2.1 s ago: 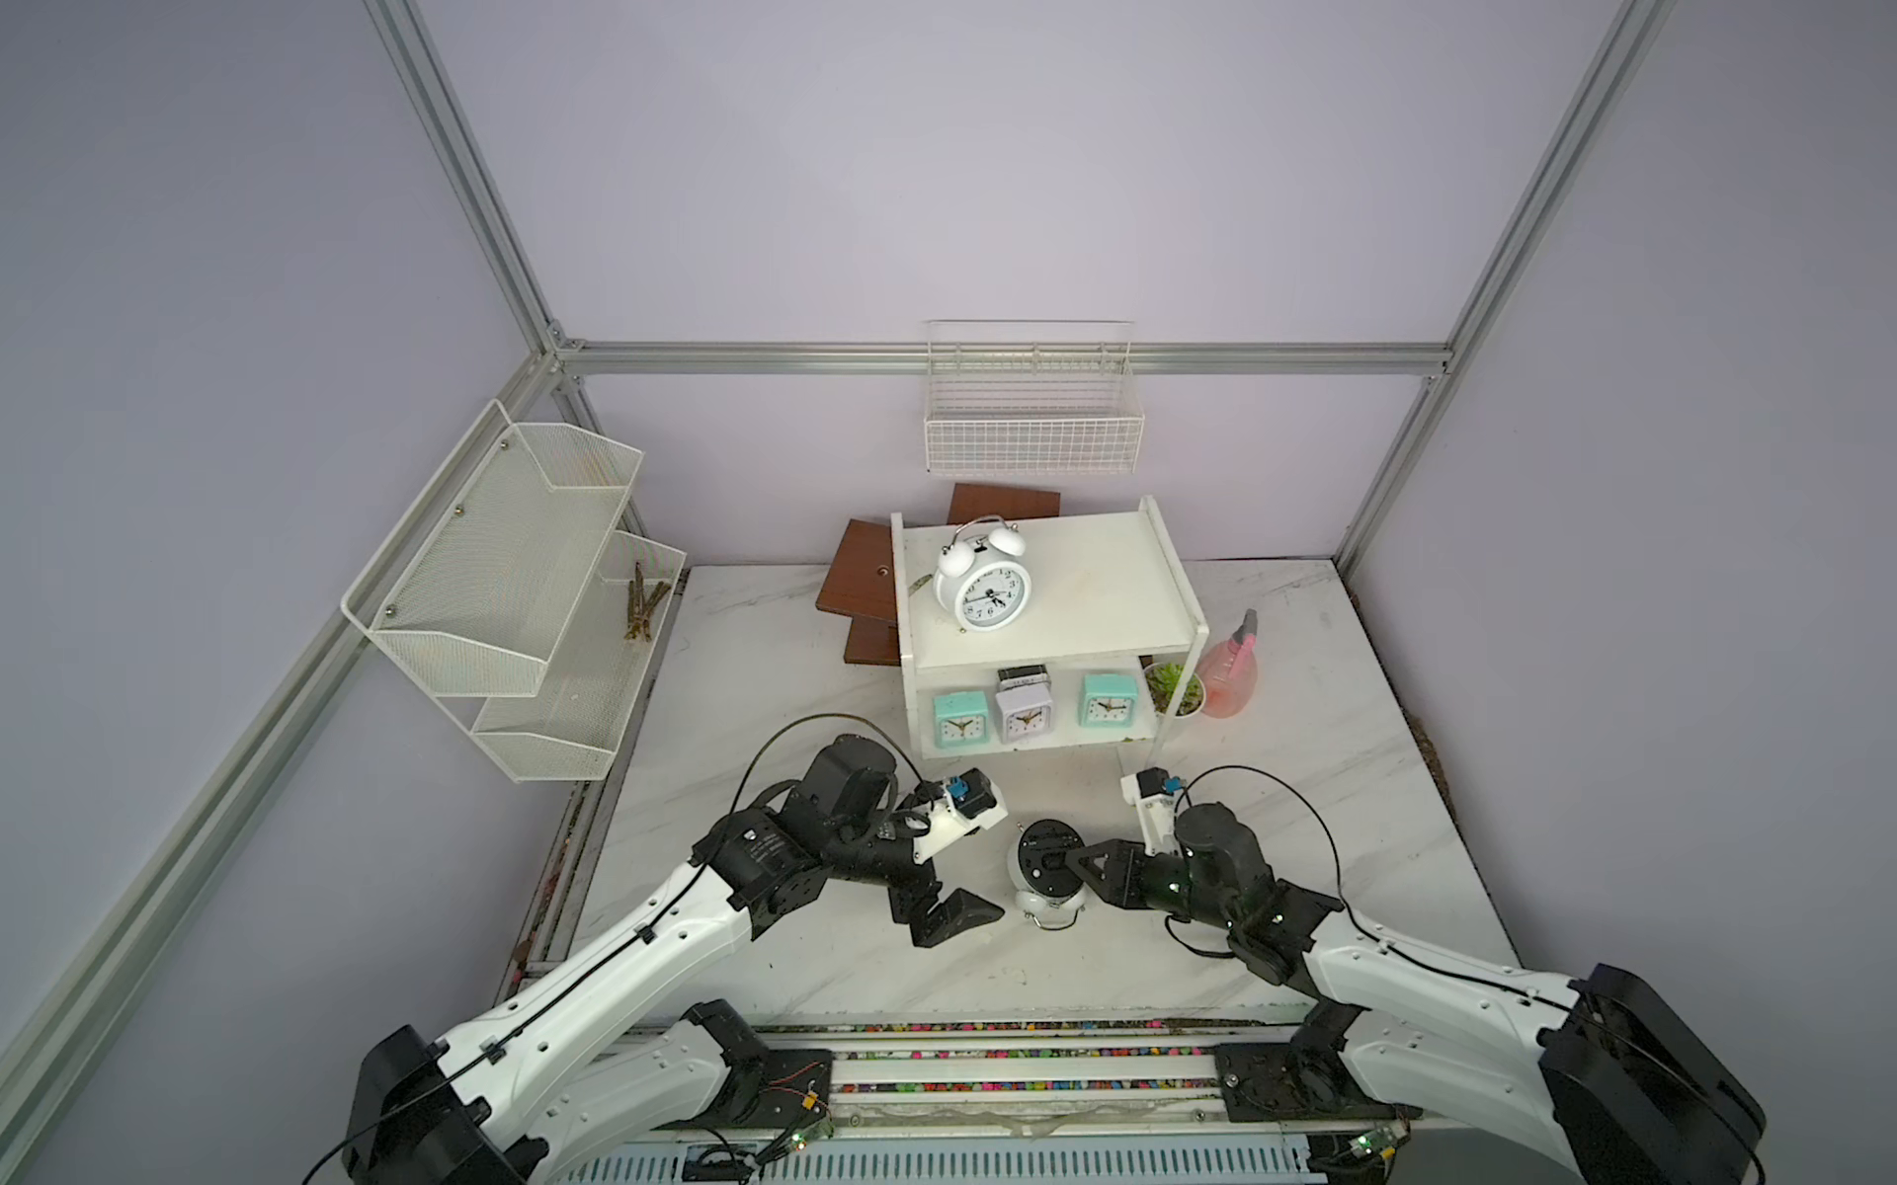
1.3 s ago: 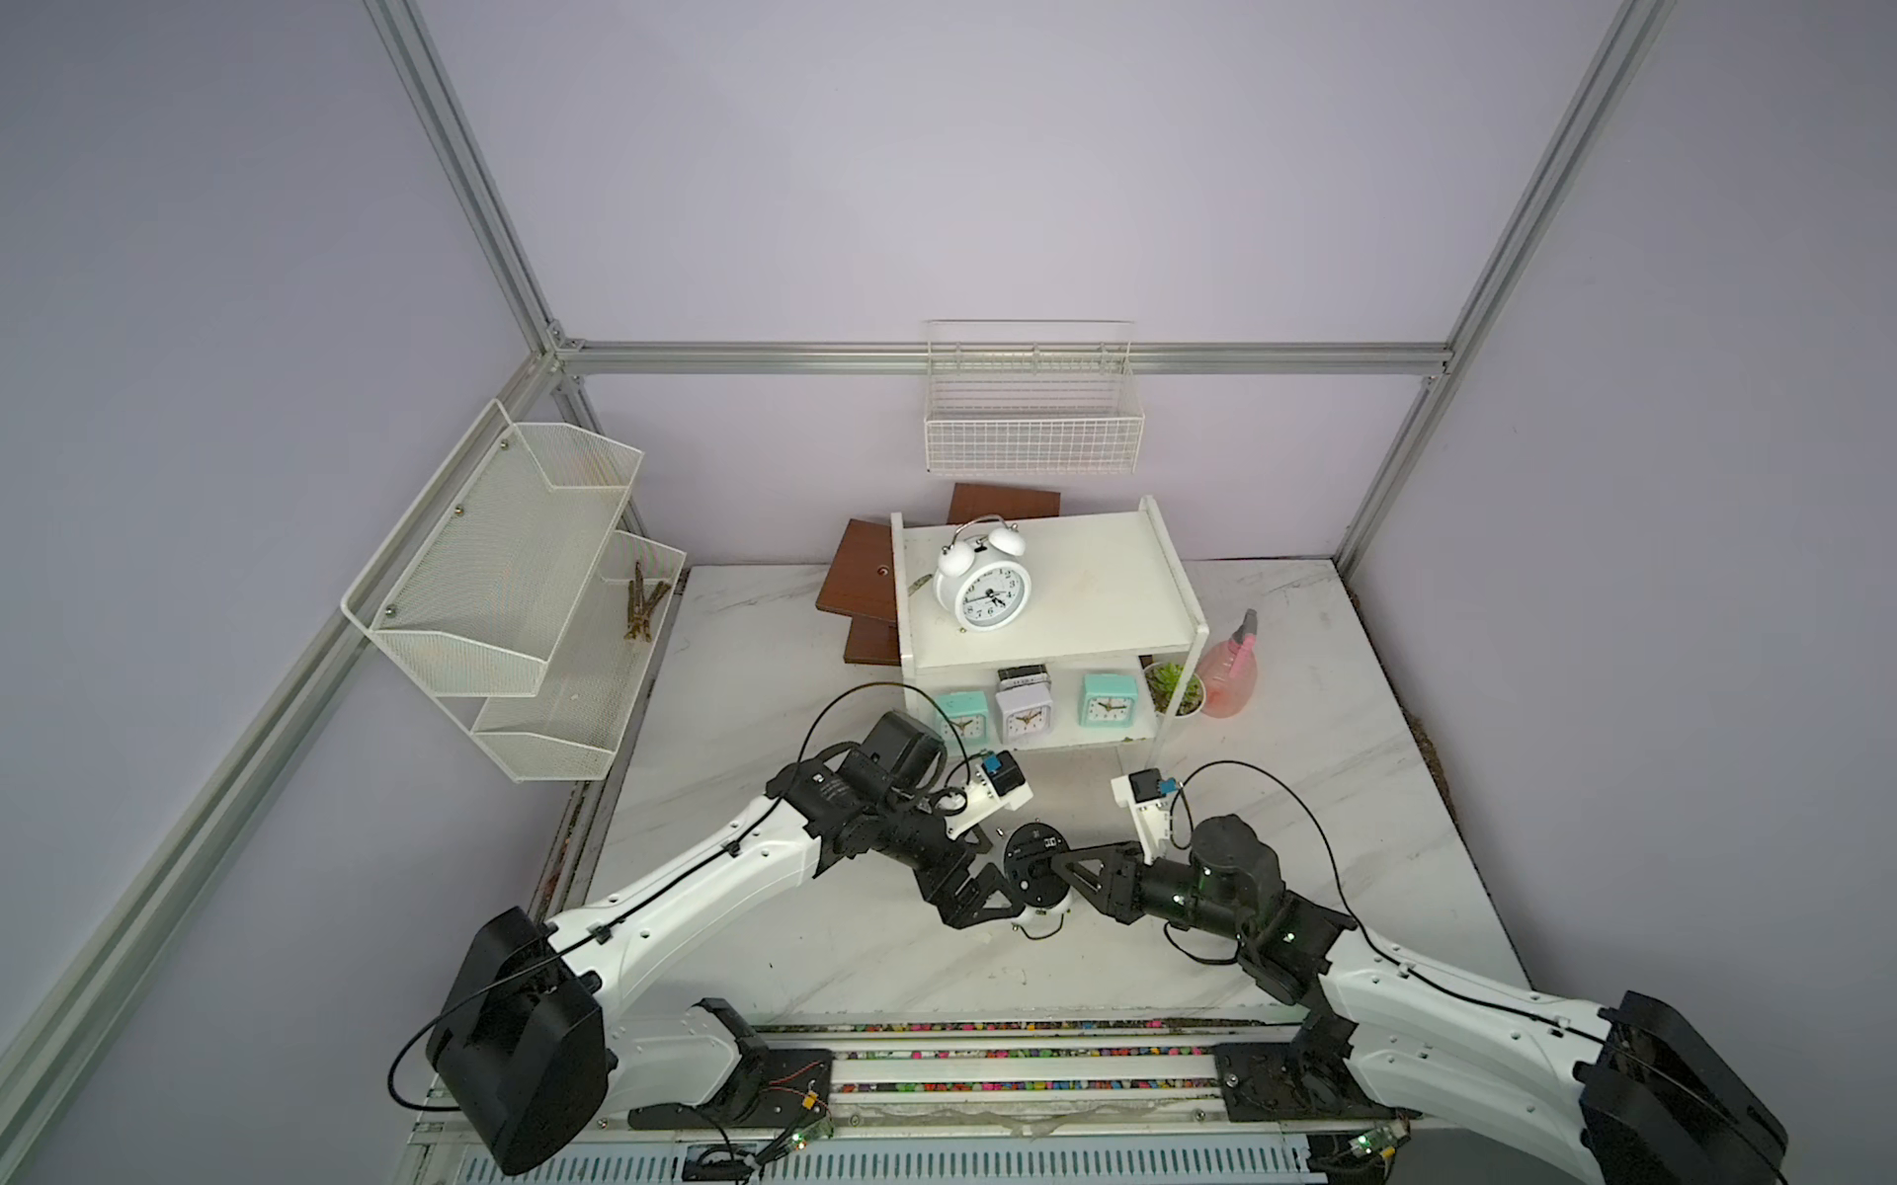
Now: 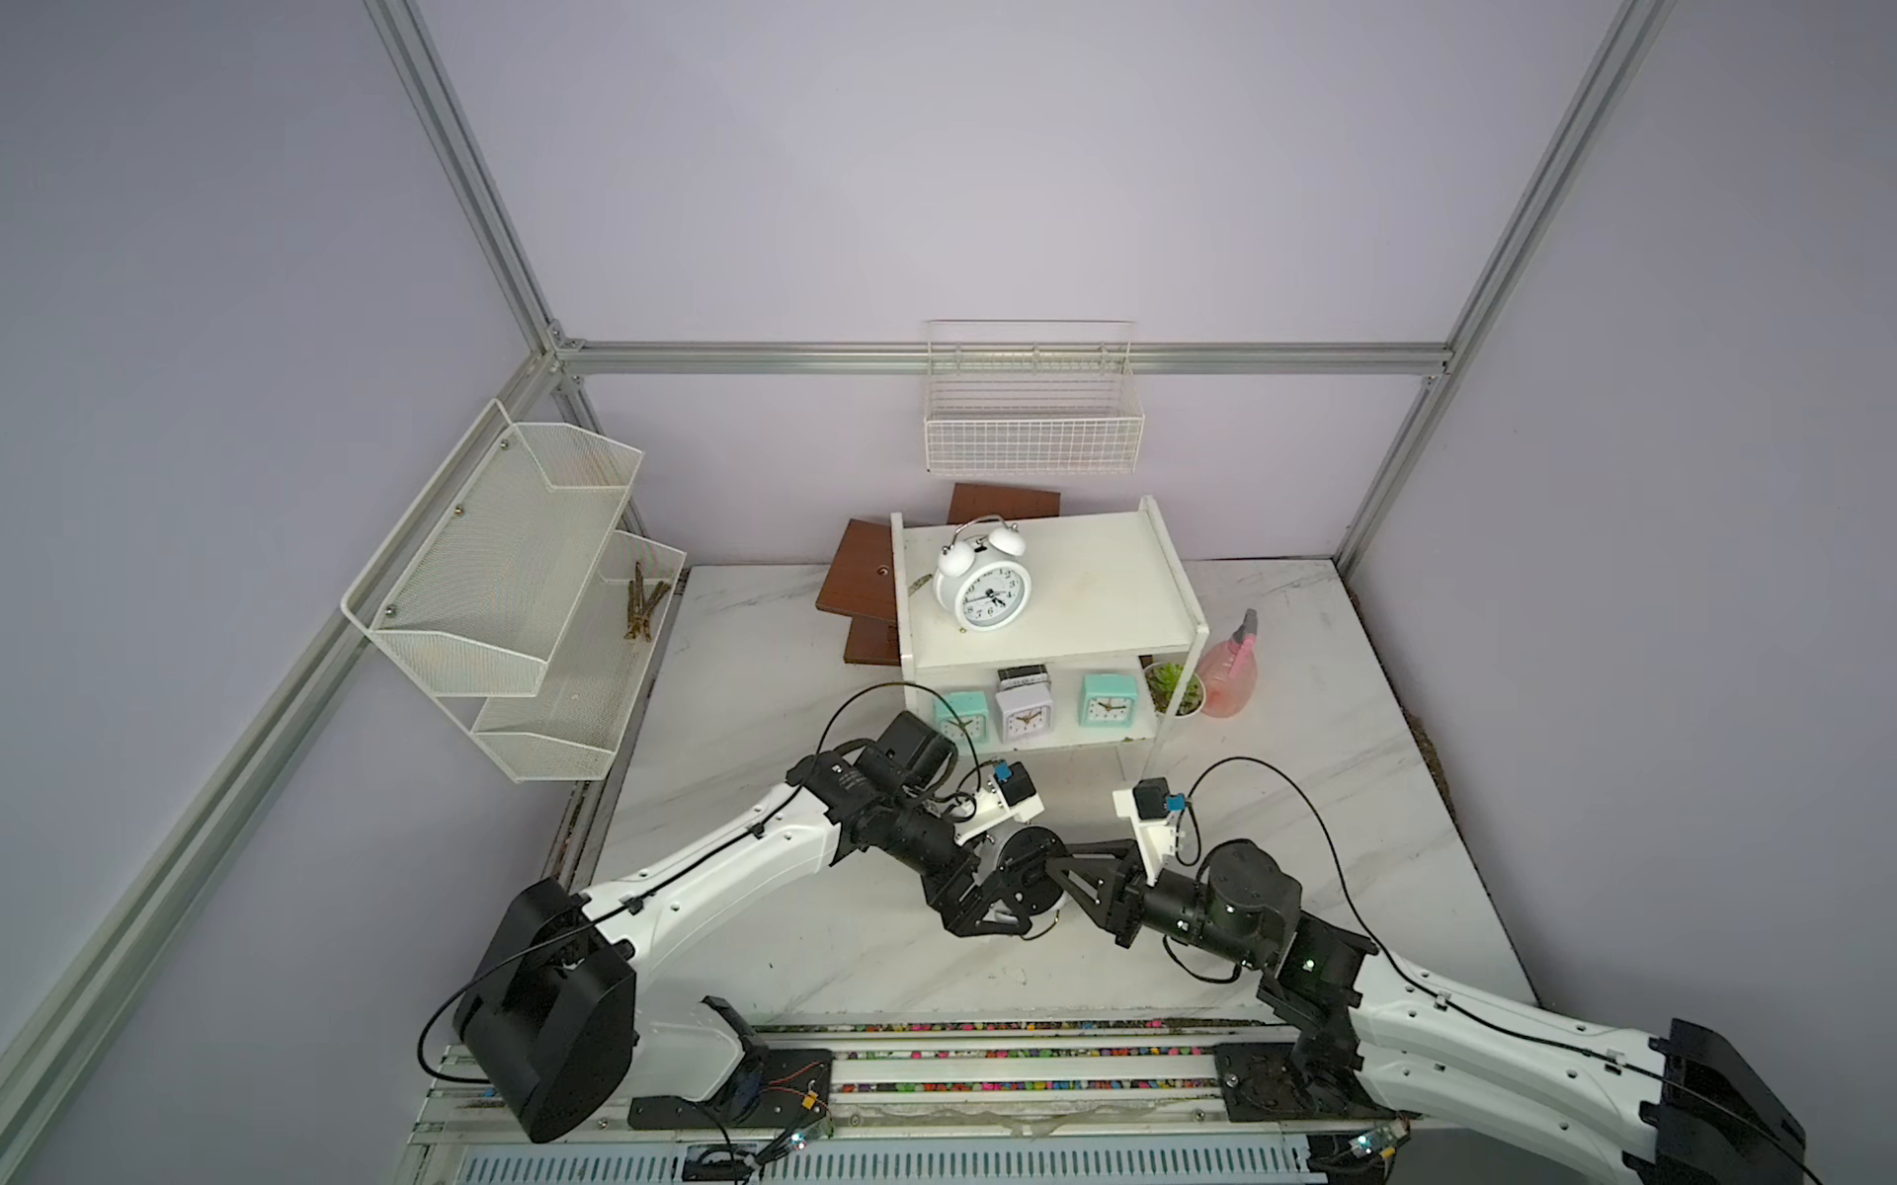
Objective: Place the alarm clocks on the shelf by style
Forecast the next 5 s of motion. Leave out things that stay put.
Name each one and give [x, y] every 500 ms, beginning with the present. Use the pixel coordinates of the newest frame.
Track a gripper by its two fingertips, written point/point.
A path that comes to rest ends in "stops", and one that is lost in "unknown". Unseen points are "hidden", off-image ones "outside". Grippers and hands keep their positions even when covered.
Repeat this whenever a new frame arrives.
white twin-bell alarm clock: [1029, 880] [1027, 887] [1026, 893] [1019, 891] [1009, 881] [989, 882] [973, 900] [978, 901] [989, 896] [995, 894] [1014, 885]
robot's left gripper: [1005, 873]/[1028, 928] [1006, 877]/[1026, 930] [1007, 881]/[1023, 925] [1006, 887]/[1018, 916] [1000, 881]/[1009, 912] [977, 877]/[977, 920] [967, 881]/[957, 923] [976, 877]/[962, 907] [988, 875]/[977, 898] stops
robot's right gripper: [1048, 866]/[1057, 855] [1047, 881]/[1057, 868] [1040, 883]/[1052, 869] [1041, 887]/[1055, 871] [1040, 894]/[1066, 867] [1042, 886]/[1065, 893] [1023, 878]/[1049, 933] [1010, 882]/[1032, 944] [1013, 879]/[1028, 933] [998, 895]/[1002, 923] [1014, 899]/[1015, 918]

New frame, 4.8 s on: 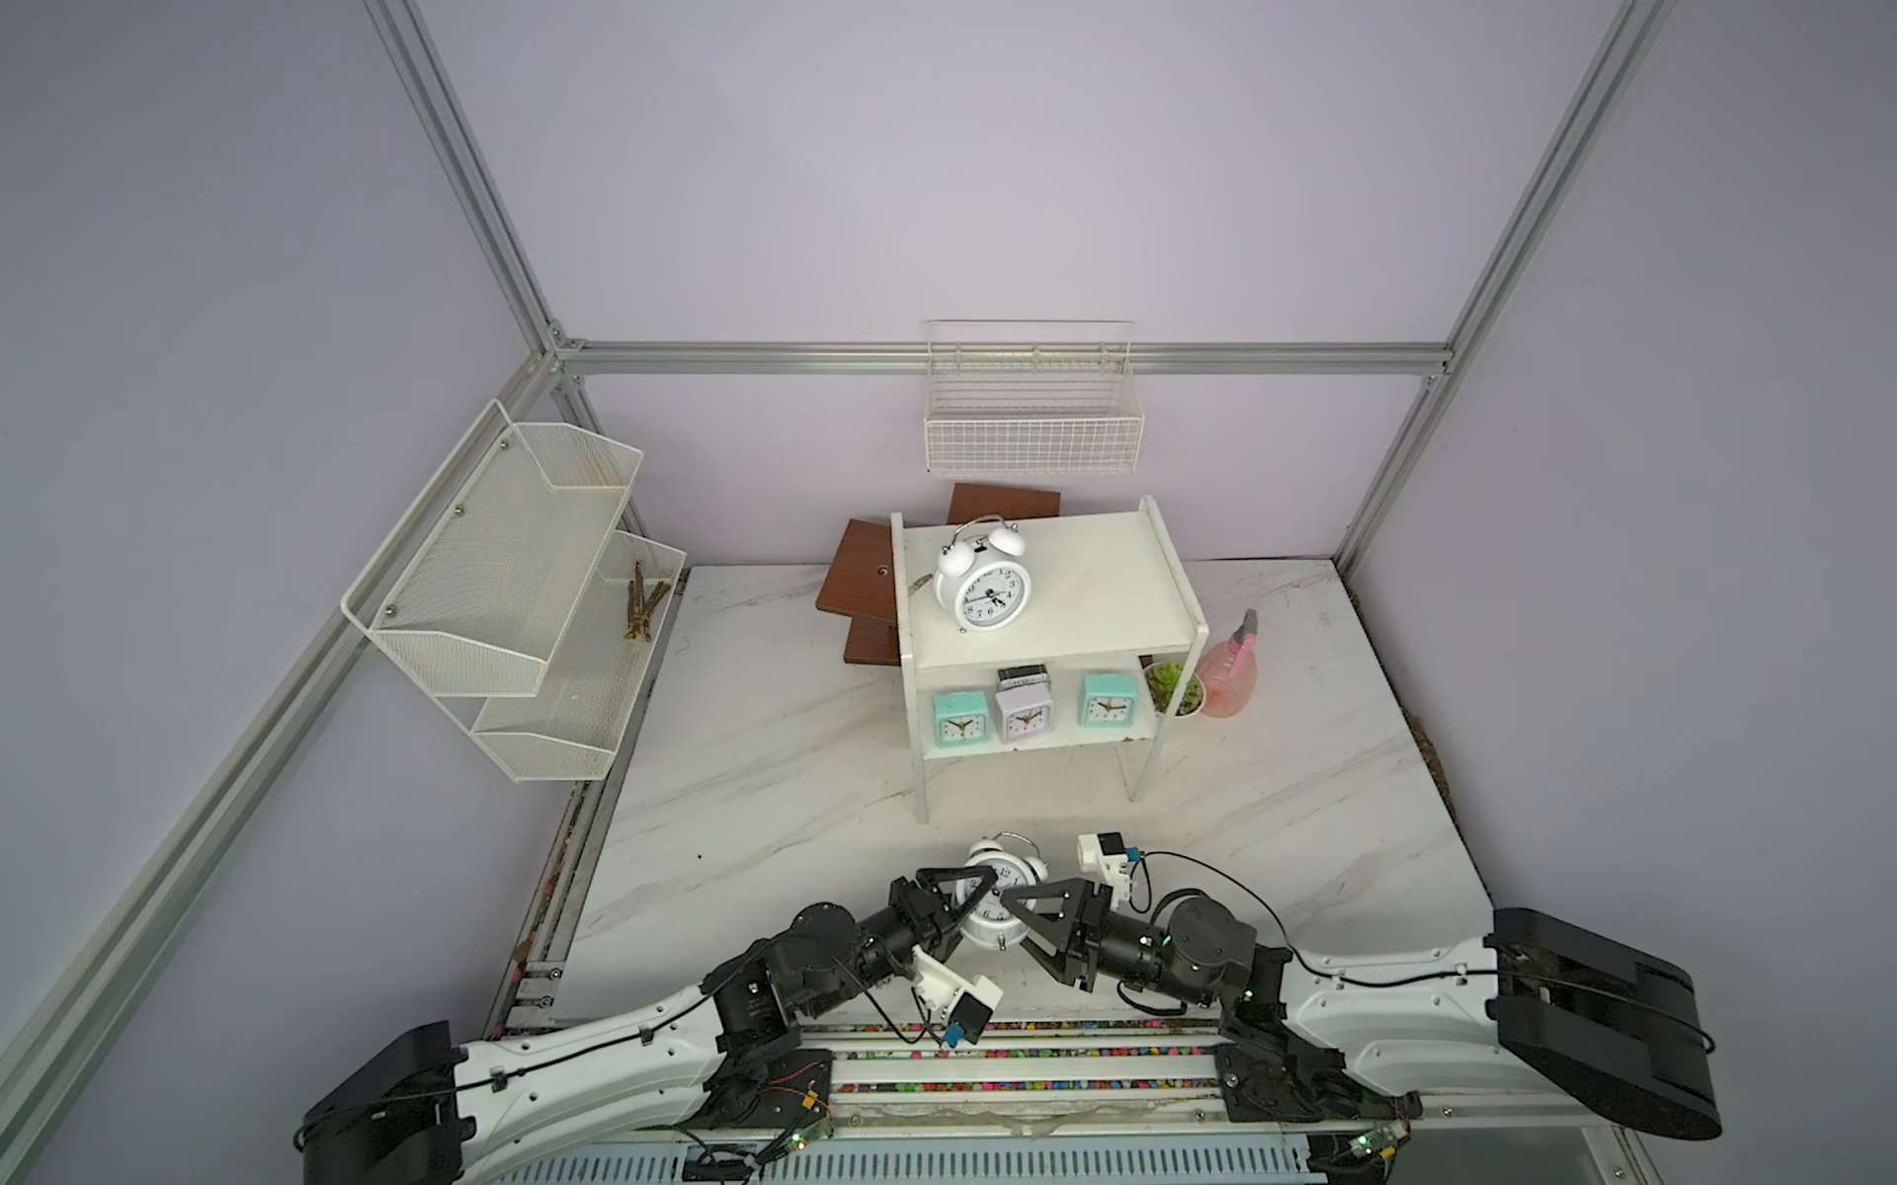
white twin-bell alarm clock: [999, 892] [1031, 877] [1070, 877] [1059, 897] [1051, 915] [1058, 918] [1066, 908] [1074, 898] [1074, 883] [1043, 825] [1040, 815]
robot's left gripper: [991, 872]/[985, 892] [987, 839]/[988, 904] [974, 813]/[997, 922] [1008, 854]/[1015, 962] [1021, 898]/[1013, 995] [1038, 885]/[1029, 969] [1052, 876]/[1045, 949] [1056, 877]/[1052, 933] [1053, 874]/[1053, 918] [1018, 818]/[1034, 857] [1013, 809]/[1030, 848]
robot's right gripper: [1005, 897]/[1006, 920] [1035, 890]/[1041, 899] [1069, 902]/[1087, 879] [1061, 928]/[1071, 890] [1059, 947]/[1062, 901] [1072, 952]/[1073, 903] [1091, 931]/[1095, 884] [1080, 926]/[1086, 881] [1078, 920]/[1087, 871] [1079, 842]/[1116, 820] [1018, 827]/[1071, 816]

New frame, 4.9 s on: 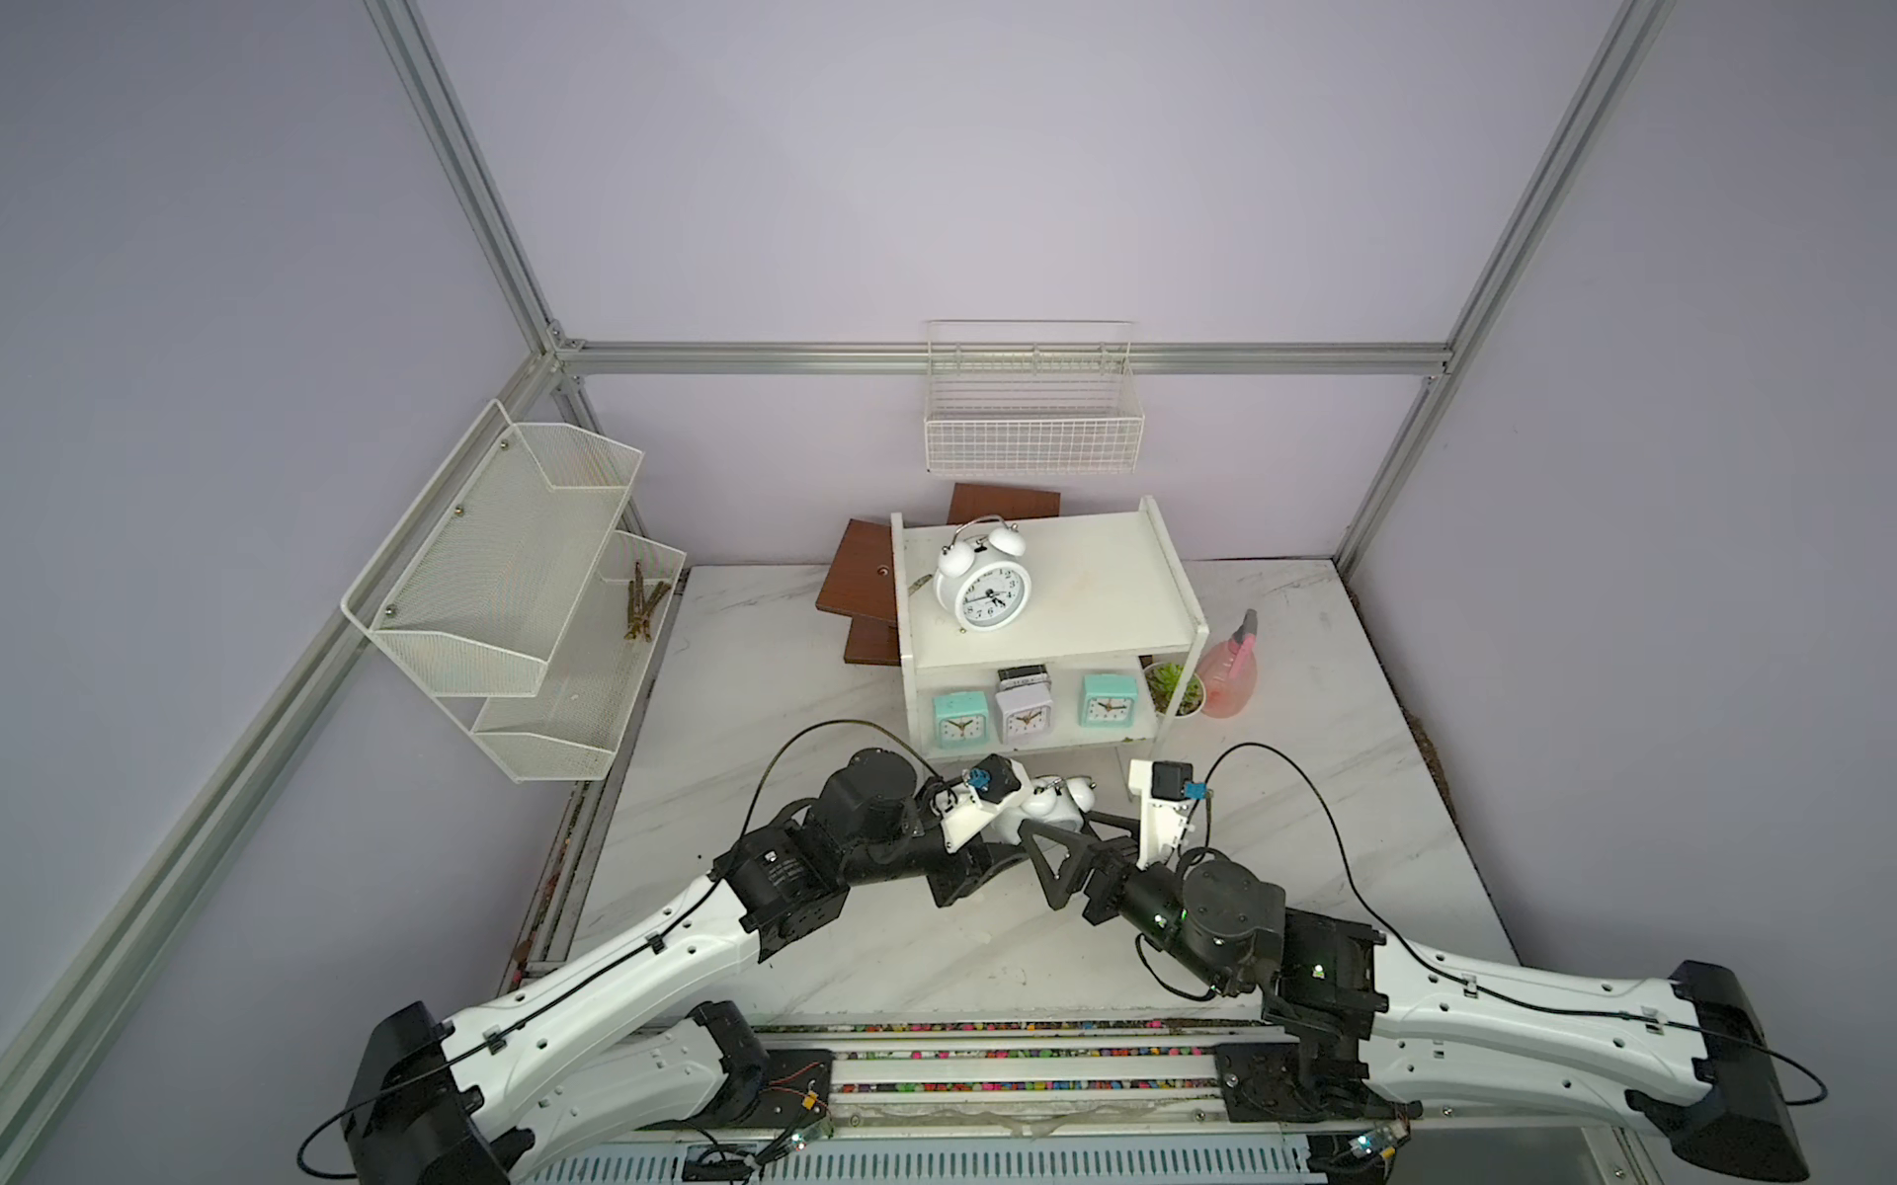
white twin-bell alarm clock: [1040, 815] [1040, 815] [1043, 815] [1059, 817] [1119, 745] [1110, 633] [1101, 568] stops
robot's left gripper: [1013, 810]/[1030, 849] [1013, 809]/[1030, 848] [1013, 810]/[1031, 849] [1015, 801]/[1038, 857] [992, 806]/[1019, 888] [989, 824]/[1010, 912] [954, 794]/[985, 883] [936, 780]/[973, 871] [929, 783]/[967, 871] [925, 780]/[964, 867] [888, 746]/[939, 822]
robot's right gripper: [1020, 829]/[1072, 817] [1013, 818]/[1072, 816] [1004, 818]/[1066, 817] [1015, 819]/[1073, 817] [1069, 756]/[1143, 754] [1097, 584]/[1186, 587] [1056, 575]/[1139, 568] [1060, 569]/[1142, 565] [1061, 566]/[1143, 565] [1063, 572]/[1159, 571] [1113, 593]/[1209, 594]

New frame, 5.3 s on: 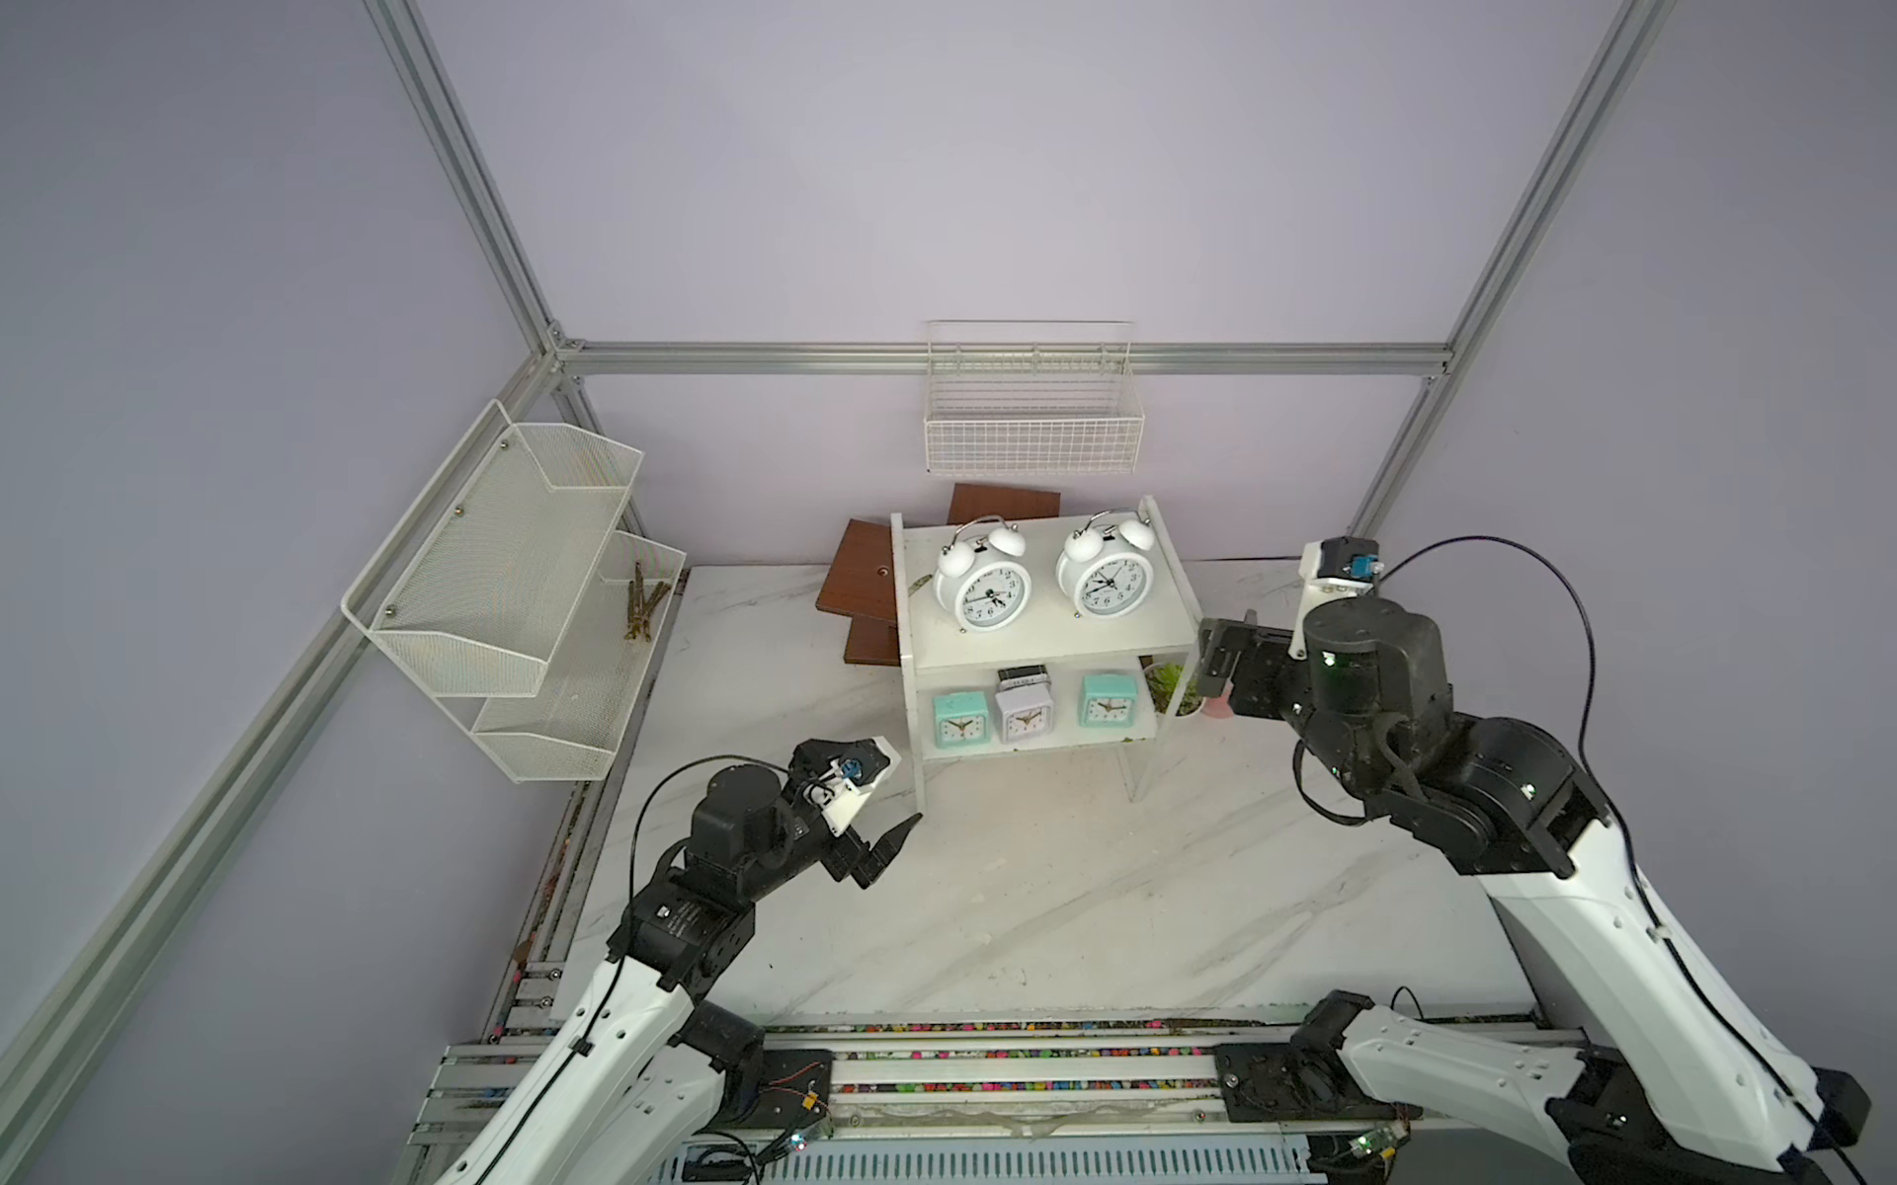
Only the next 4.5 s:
robot's left gripper: [861, 747]/[917, 814] [828, 741]/[888, 794] [783, 741]/[851, 767] [760, 726]/[832, 742] [750, 735]/[823, 745] [731, 729]/[806, 730] stops
robot's right gripper: [1202, 625]/[1301, 638] [1255, 706]/[1342, 736] [1223, 749]/[1295, 774] [1215, 707]/[1288, 720] [1214, 712]/[1287, 722] [1214, 707]/[1287, 715] [1204, 709]/[1277, 712] stops

